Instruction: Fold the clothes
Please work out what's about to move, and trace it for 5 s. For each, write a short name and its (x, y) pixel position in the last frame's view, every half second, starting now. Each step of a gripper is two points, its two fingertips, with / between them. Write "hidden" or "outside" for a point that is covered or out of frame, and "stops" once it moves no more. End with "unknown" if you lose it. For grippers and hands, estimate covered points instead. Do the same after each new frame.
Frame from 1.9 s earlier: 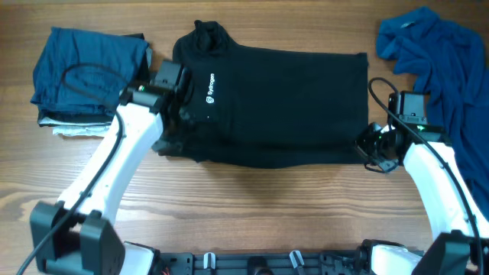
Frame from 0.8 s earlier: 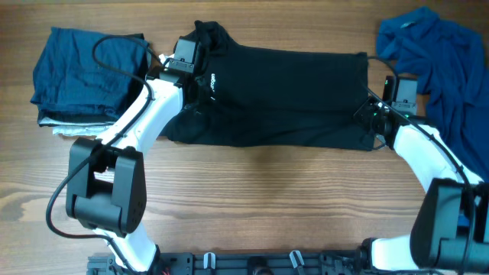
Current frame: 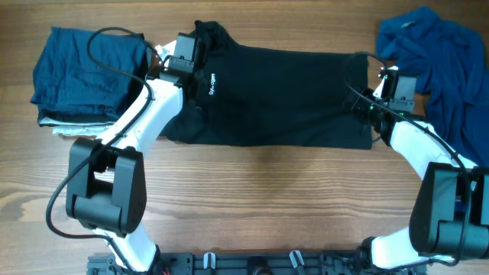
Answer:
robot's left gripper: (185, 84)/(194, 80) (190, 95)/(190, 95) (192, 115)/(192, 115) (195, 111)/(195, 111) (195, 101)/(195, 101) (199, 72)/(199, 72) (201, 113)/(201, 113) (218, 121)/(218, 121) (214, 120)/(214, 120) (214, 91)/(214, 91) (212, 63)/(212, 63)
robot's right gripper: (348, 91)/(376, 104) (362, 102)/(364, 103) (354, 112)/(354, 112) (354, 113)/(354, 113) (354, 113)/(354, 113) (353, 112)/(355, 113) (336, 103)/(365, 115) (336, 102)/(365, 114) (334, 97)/(363, 110) (334, 97)/(363, 110) (336, 88)/(365, 100)

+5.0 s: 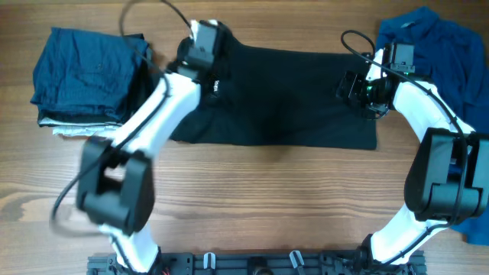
robot's left gripper: (212, 63)/(212, 63) (189, 112)/(189, 112) (194, 114)/(194, 114) (205, 79)/(205, 79) (196, 68)/(196, 68) (178, 121)/(178, 121) (188, 68)/(188, 68) outside (190, 10)/(200, 7) (195, 26)/(206, 24) (197, 30)/(207, 27)
robot's right gripper: (336, 88)/(365, 100) (332, 87)/(362, 95) (343, 81)/(376, 88) (344, 80)/(377, 87) (344, 80)/(377, 87) (344, 80)/(377, 87) (343, 80)/(376, 86) (368, 24)/(404, 29) (355, 48)/(387, 51) (348, 59)/(380, 61) (346, 60)/(377, 62)

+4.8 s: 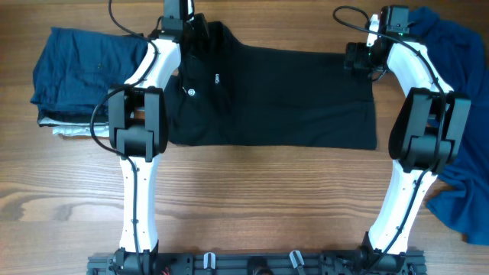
black polo shirt: (264, 95) (264, 95) (263, 94) (263, 94) (263, 93) (260, 106) (259, 114) stops
robot's left gripper: (196, 26)/(207, 24) (198, 30)/(206, 28) (200, 29)/(204, 28) (203, 26)/(204, 26) (189, 21)/(190, 21) (183, 66)/(183, 66) (169, 98)/(169, 98) (171, 122)/(171, 122) (167, 125)/(173, 123) (186, 92)/(186, 92) (190, 117)/(190, 117)
robot's right gripper: (347, 60)/(378, 62) (347, 56)/(372, 56) (351, 57)/(364, 57) (356, 56)/(356, 56) (357, 61)/(357, 61) (364, 78)/(364, 78) (368, 105)/(369, 105) (362, 121)/(362, 121) (356, 115)/(374, 118) (345, 98)/(345, 98) (329, 133)/(329, 133)

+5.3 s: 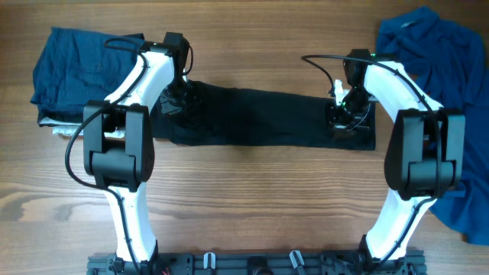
black polo shirt: (258, 117) (258, 117) (258, 117) (258, 117) (260, 117) (277, 117) (295, 117) (283, 116) (273, 115) (269, 115) (268, 115)
robot's left gripper: (189, 116)/(189, 116) (194, 91)/(194, 91) (216, 120)/(216, 120) (210, 133)/(210, 133) (210, 132)/(210, 132) (216, 122)/(217, 122) (188, 64)/(194, 62) (143, 75)/(151, 72) stops
robot's right gripper: (332, 136)/(332, 136) (350, 109)/(351, 109) (347, 115)/(347, 115) (352, 119)/(354, 120) (360, 120)/(377, 125) (362, 128)/(363, 128) (411, 126)/(411, 127) (380, 96)/(381, 96) (314, 98)/(315, 98) (302, 105)/(303, 105) (296, 105)/(297, 105)

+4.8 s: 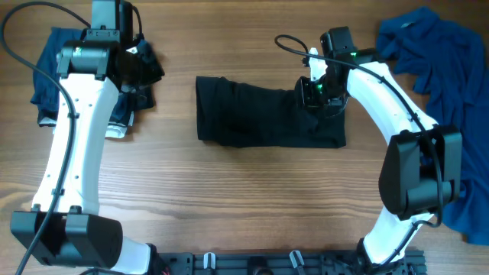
black polo shirt: (269, 115) (266, 115) (266, 115) (266, 115) (266, 115) (266, 115) (266, 115) (266, 115) (290, 113) (314, 111) (330, 108)
robot's right gripper: (300, 103)/(300, 103) (276, 106)/(299, 105) (291, 118)/(293, 118) (281, 125)/(281, 125) (273, 105)/(276, 105) (267, 86)/(286, 84) (335, 111)/(352, 115) (326, 114)/(342, 118) (325, 117)/(332, 118) (356, 113)/(357, 113) (404, 86)/(404, 86)

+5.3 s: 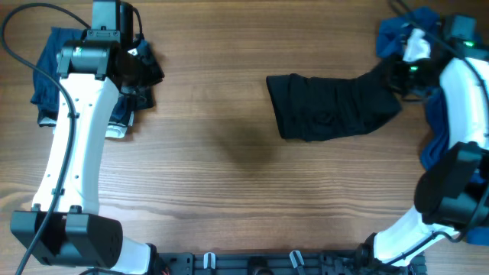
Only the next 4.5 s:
black polo shirt: (332, 105) (315, 107) (312, 107) (312, 107) (312, 107) (312, 107) (312, 108) (311, 109) stops
robot's left gripper: (141, 80)/(153, 75) (140, 80)/(153, 75) (140, 81)/(153, 75) (144, 77)/(151, 74) (217, 50)/(217, 50) (313, 77)/(313, 77) (325, 102)/(325, 102) (305, 133)/(305, 133) (308, 115)/(308, 115) (342, 90)/(342, 90)
robot's right gripper: (374, 81)/(374, 81) (322, 88)/(322, 88) (297, 99)/(298, 99) (270, 104)/(293, 102) (336, 70)/(362, 77) (358, 61)/(391, 69) (360, 56)/(393, 64) stops

